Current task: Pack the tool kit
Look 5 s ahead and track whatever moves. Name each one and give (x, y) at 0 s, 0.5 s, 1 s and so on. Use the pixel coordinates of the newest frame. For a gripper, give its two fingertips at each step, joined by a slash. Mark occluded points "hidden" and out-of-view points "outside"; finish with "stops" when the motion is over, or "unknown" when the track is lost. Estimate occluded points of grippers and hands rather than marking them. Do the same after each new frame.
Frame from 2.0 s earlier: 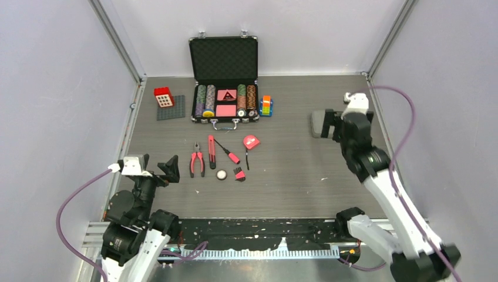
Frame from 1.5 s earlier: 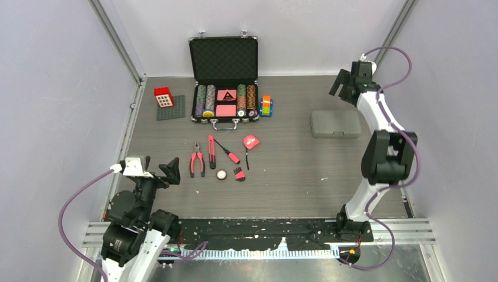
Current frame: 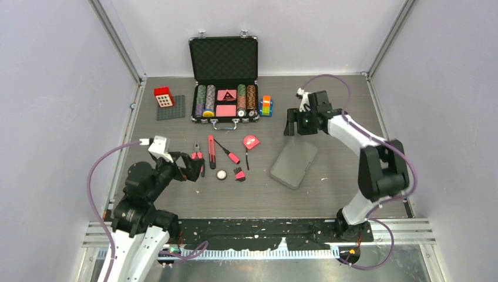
grey plastic tool case: (293, 163) (293, 163) (290, 163) (281, 164) (278, 166) stops
robot's left gripper: (182, 153)/(204, 158) (210, 153)/(227, 156) (222, 159)/(240, 162) (236, 165)/(255, 169) (248, 162)/(268, 163) (256, 161)/(274, 160) (257, 167)/(271, 165) stops
robot's right gripper: (286, 134)/(300, 132) (300, 146)/(320, 149) (297, 147)/(316, 153) (277, 155)/(293, 154) (286, 147)/(304, 144) (294, 159)/(310, 161) (292, 159)/(301, 161) (292, 163)/(296, 165) (290, 162)/(292, 162) (307, 164)/(307, 164) (294, 156)/(305, 158)

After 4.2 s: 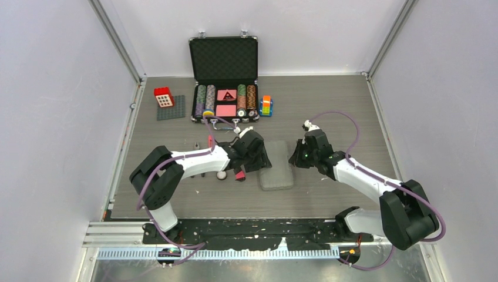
grey plastic tool case: (275, 166) (276, 165) (276, 165) (276, 165) (275, 165) (274, 165) (274, 165) (273, 165) (281, 161) (292, 158) (290, 160)
robot's left gripper: (260, 169)/(270, 166) (260, 169)/(269, 165) (259, 169)/(269, 165) (259, 169)/(269, 165) (259, 168)/(268, 165) (258, 168)/(267, 165) (258, 168)/(267, 165) (258, 168)/(267, 165) (247, 164)/(263, 161) (240, 162)/(260, 156) (247, 169)/(266, 163)
robot's right gripper: (292, 161)/(292, 161) (309, 166)/(311, 167) (288, 156)/(299, 158) (292, 158)/(298, 160) (293, 161)/(298, 162) (290, 156)/(297, 157) (291, 159)/(296, 162) (289, 161)/(291, 161) (299, 150)/(299, 150) (303, 145)/(304, 145) (306, 145)/(308, 145)

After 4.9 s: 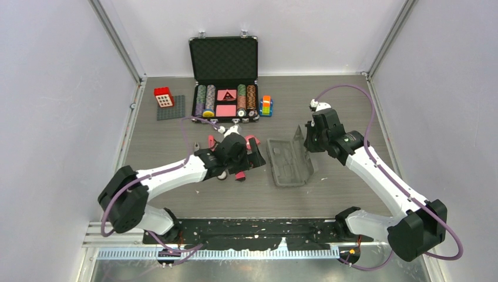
grey plastic tool case: (290, 160) (291, 160) (296, 161) (301, 163) stops
robot's left gripper: (245, 167)/(264, 162) (261, 165)/(278, 160) (266, 171)/(271, 169) (266, 168)/(273, 166) (246, 149)/(266, 143) (171, 110)/(197, 104) (151, 120)/(179, 114) (144, 119)/(173, 112) (144, 119)/(173, 112) (145, 130)/(174, 124) (168, 158)/(192, 152)
robot's right gripper: (306, 145)/(307, 144) (306, 145)/(307, 145) (314, 144)/(317, 144) (321, 141)/(338, 144) (296, 153)/(311, 154) (294, 160)/(308, 161) (292, 163)/(303, 163) (295, 159)/(305, 159) (293, 153)/(306, 152) (292, 137)/(315, 136) (273, 150)/(292, 145)

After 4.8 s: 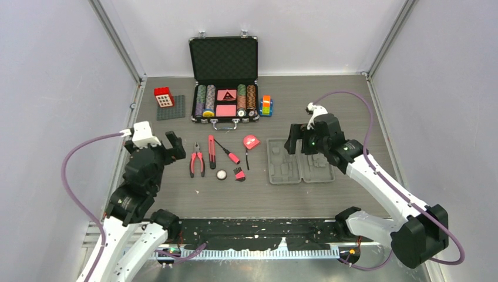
red utility knife: (212, 152) (212, 152) (212, 152) (212, 152) (210, 151) (216, 132) (235, 140) (248, 152) (258, 160) (267, 160) (299, 155)
robot's left gripper: (154, 143)/(181, 137) (179, 162)/(200, 158) (205, 152)/(216, 151) (209, 160)/(218, 159) (209, 161)/(214, 161) (206, 145)/(210, 147) (217, 144)/(219, 149) (230, 149)/(231, 155) (242, 152)/(241, 157) (242, 142)/(243, 159) (229, 134)/(248, 152)
robot's right gripper: (285, 146)/(306, 144) (266, 154)/(284, 148) (268, 153)/(287, 147) (271, 153)/(289, 148) (272, 153)/(290, 147) (275, 151)/(294, 142) (269, 142)/(285, 129) (244, 149)/(255, 137) (244, 158)/(250, 153) (251, 159)/(253, 158) (295, 152)/(298, 152)

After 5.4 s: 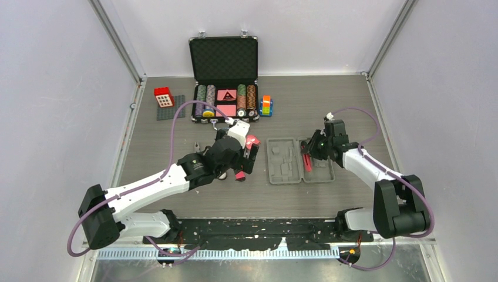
grey plastic tool case: (300, 160) (300, 160) (304, 161) (307, 162) (305, 161) (296, 155) (280, 152) stops
red utility knife: (306, 157) (304, 157) (309, 160) (314, 165) (312, 164) (300, 157) (285, 153) stops
robot's left gripper: (232, 149)/(254, 158) (236, 153)/(258, 161) (238, 154)/(260, 162) (241, 153)/(264, 161) (243, 154)/(265, 162) (242, 154)/(264, 162) (237, 154)/(258, 158) (229, 152)/(250, 154) (209, 158)/(230, 158) (205, 162)/(227, 161) (205, 162)/(226, 161)
robot's right gripper: (303, 152)/(306, 153) (302, 152)/(305, 153) (301, 152)/(310, 156) (312, 153)/(324, 156) (316, 155)/(320, 156) (304, 150)/(305, 150) (288, 147)/(289, 147) (286, 146)/(296, 147) (272, 151)/(285, 150) (274, 154)/(287, 153) (275, 156)/(287, 154)

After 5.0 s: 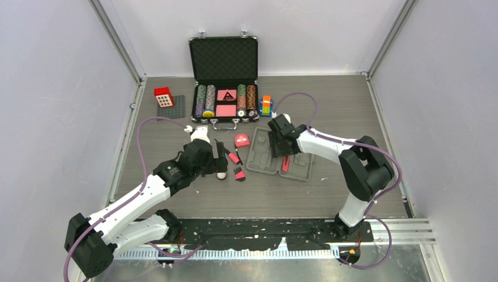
grey plastic tool case: (281, 154) (286, 160) (287, 164) stops
red utility knife: (287, 155) (291, 161) (293, 166) stops
hex key set in red holder: (240, 175) (240, 175) (240, 175) (240, 175) hidden (240, 175) (239, 175) (238, 175) (238, 174) (239, 169) (241, 163)
robot's left gripper: (205, 162)/(226, 161) (205, 162)/(226, 161) (198, 163)/(220, 160) (186, 166)/(208, 160) (161, 150)/(186, 145) (148, 152)/(174, 147) stops
robot's right gripper: (276, 156)/(287, 154) (281, 164)/(291, 160) (277, 160)/(291, 154) (259, 159)/(271, 151) (237, 177)/(248, 170) (234, 177)/(245, 171) (231, 174)/(243, 169) (231, 176)/(241, 171) (233, 177)/(242, 171) (237, 179)/(244, 174) (238, 164)/(246, 159)

